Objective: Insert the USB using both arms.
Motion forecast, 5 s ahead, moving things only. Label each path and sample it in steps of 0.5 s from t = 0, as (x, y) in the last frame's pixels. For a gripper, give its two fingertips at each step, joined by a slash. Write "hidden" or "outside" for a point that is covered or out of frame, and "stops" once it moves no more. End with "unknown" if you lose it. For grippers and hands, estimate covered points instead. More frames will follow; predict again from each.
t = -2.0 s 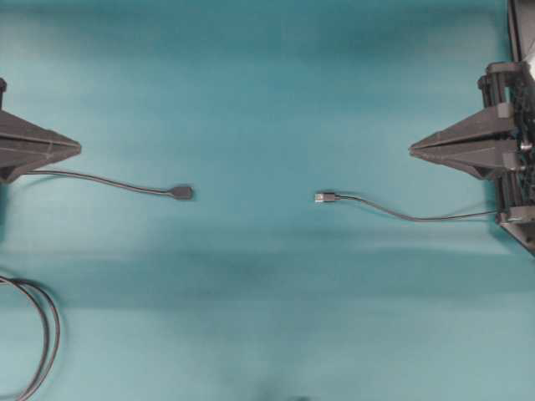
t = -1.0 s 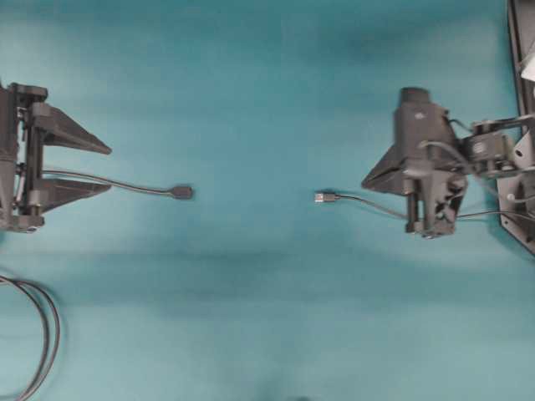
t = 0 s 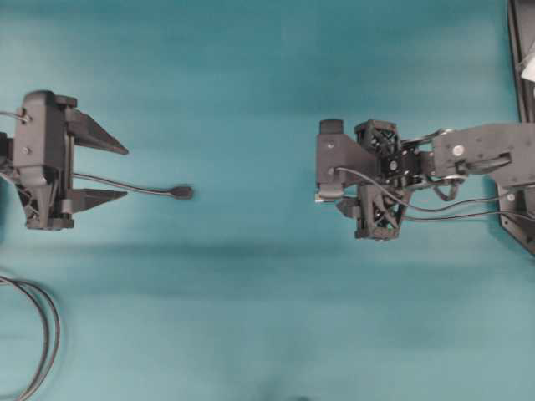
robot's left gripper: (131, 151)/(127, 203) (141, 157)/(137, 206) (143, 161)/(139, 209) (156, 165)/(151, 212) (161, 165)/(156, 212) (165, 168)/(160, 214) (176, 170)/(171, 215) (183, 181)/(179, 209) (185, 186)/(180, 212) (184, 192)/(181, 210) (182, 201)/(180, 215)
robot's right gripper: (339, 209)/(340, 177) (333, 212)/(334, 180) (332, 209)/(333, 186) (331, 205)/(331, 189) (328, 205)/(329, 189) (328, 205)/(328, 190) (328, 204)/(328, 190) (327, 205)/(328, 190) (327, 204)/(327, 190) (325, 205)/(325, 190) (328, 201)/(328, 186)

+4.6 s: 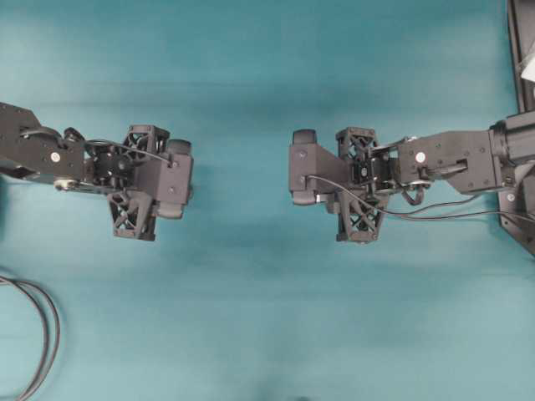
black USB socket cable end: (181, 193) (177, 195) (165, 165) (175, 154) (190, 151) (206, 147) (222, 151) (237, 155) (251, 159) (261, 161) (263, 169)
silver-tipped USB plug cable end: (326, 197) (323, 184) (332, 162) (339, 131) (344, 97) (349, 64) (330, 90) (312, 117) (296, 140) (293, 152) (289, 153)
robot's left gripper: (184, 194)/(180, 211) (185, 199)/(184, 213) (170, 163)/(174, 176) (158, 179)/(162, 188) (159, 174)/(160, 173) (213, 156)/(213, 152) (230, 163)/(229, 158) (252, 167)/(251, 163) (259, 167)/(259, 163) (268, 169)/(268, 166) (269, 177)/(270, 175)
robot's right gripper: (325, 205)/(326, 190) (327, 197)/(327, 183) (340, 170)/(339, 154) (335, 150)/(333, 134) (336, 104)/(333, 88) (356, 76)/(356, 62) (325, 114)/(324, 103) (312, 126)/(309, 117) (305, 145)/(302, 137) (302, 156)/(298, 148) (299, 157)/(295, 149)

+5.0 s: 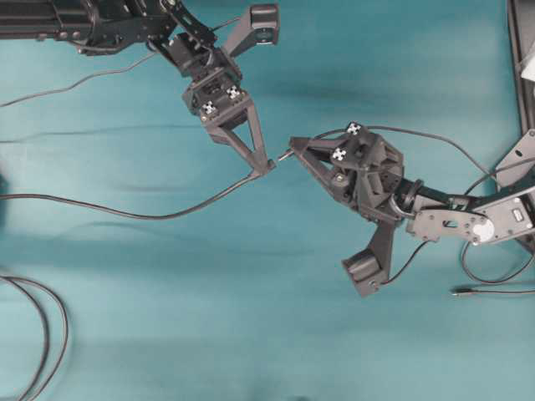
black USB socket cable end: (263, 169) (265, 166) (266, 164) (267, 161) (268, 157) (270, 158) (271, 157) (273, 152) (268, 156) (260, 147) (260, 156)
silver-tipped USB plug cable end: (289, 153) (288, 153) (287, 152) (286, 151) (287, 150) (286, 150) (286, 148) (288, 144) (284, 148) (277, 138) (277, 149)
robot's left gripper: (269, 177)/(270, 175) (271, 177)/(271, 174) (274, 175)/(275, 172) (276, 167)/(277, 165) (278, 162)/(279, 160) (284, 160)/(285, 158) (284, 160)/(285, 158) (287, 156)/(288, 154) (282, 160)/(283, 158) (269, 144)/(272, 145) (266, 171)/(268, 180)
robot's right gripper: (299, 157)/(295, 150) (295, 158)/(290, 150) (294, 158)/(290, 150) (294, 159)/(290, 151) (294, 161)/(289, 153) (290, 162)/(285, 155) (291, 161)/(286, 154) (295, 161)/(286, 140) (297, 154)/(291, 126) (303, 210)/(304, 173) (327, 220)/(344, 169)

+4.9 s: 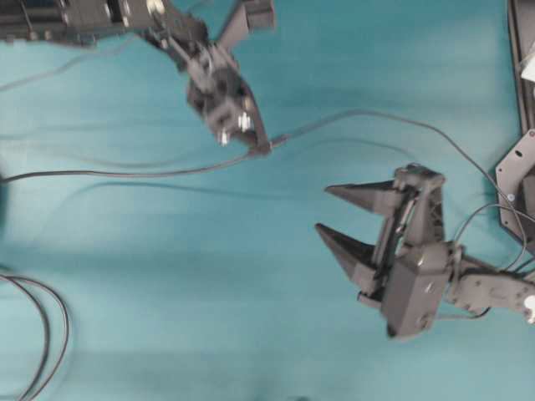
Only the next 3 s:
black USB socket cable end: (261, 150) (257, 178) (255, 190) stops
silver-tipped USB plug cable end: (278, 141) (274, 175) (272, 189) stops
robot's left gripper: (269, 154)/(272, 161) (262, 193)/(262, 206) (263, 188)/(263, 201) (264, 184)/(262, 216) (236, 166)/(232, 203) (160, 119)/(162, 164) (86, 109)/(89, 155)
robot's right gripper: (320, 225)/(335, 176) (348, 196)/(373, 144) (358, 183)/(386, 132) (358, 182)/(387, 131) (378, 174)/(405, 120) (354, 118)/(375, 69) (358, 133)/(365, 85)

